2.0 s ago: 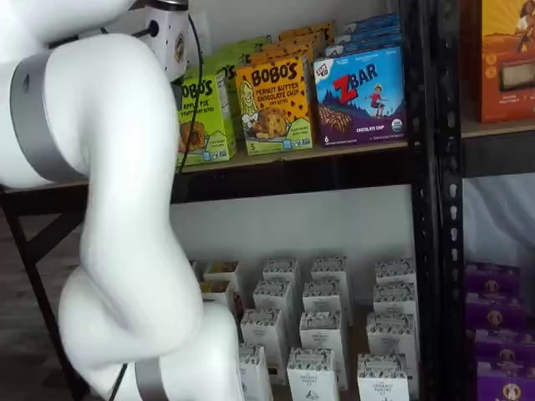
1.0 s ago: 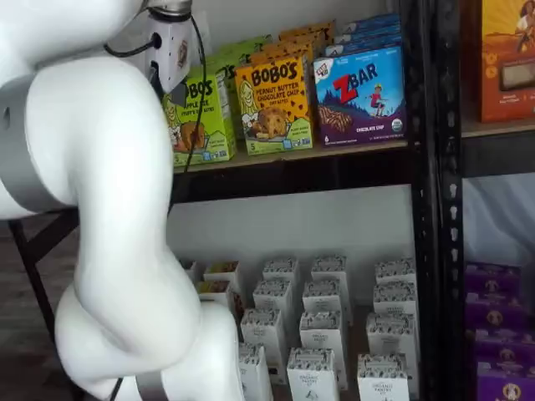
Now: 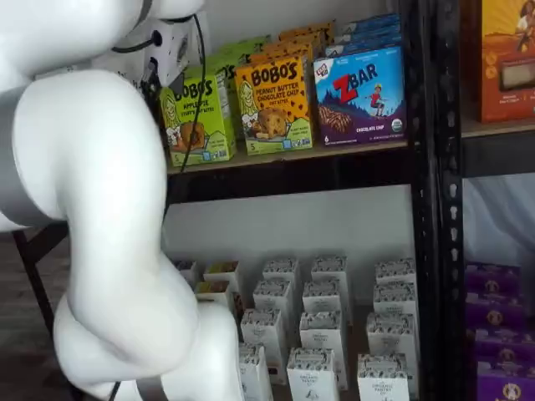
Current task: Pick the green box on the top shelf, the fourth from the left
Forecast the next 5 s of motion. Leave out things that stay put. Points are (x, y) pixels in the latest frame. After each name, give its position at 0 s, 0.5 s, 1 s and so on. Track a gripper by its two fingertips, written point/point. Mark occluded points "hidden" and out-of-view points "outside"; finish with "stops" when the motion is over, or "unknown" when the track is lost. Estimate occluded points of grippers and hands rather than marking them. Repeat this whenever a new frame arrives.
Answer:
robot gripper: (153, 124)/(160, 106) (156, 116)/(163, 99) (160, 109)/(166, 93) (166, 98)/(172, 84) (174, 92)/(180, 79) (182, 90)/(187, 78) (188, 90)/(193, 79) (193, 94)/(197, 82) (196, 97)/(199, 85) (198, 102)/(201, 89) (200, 106)/(202, 94)

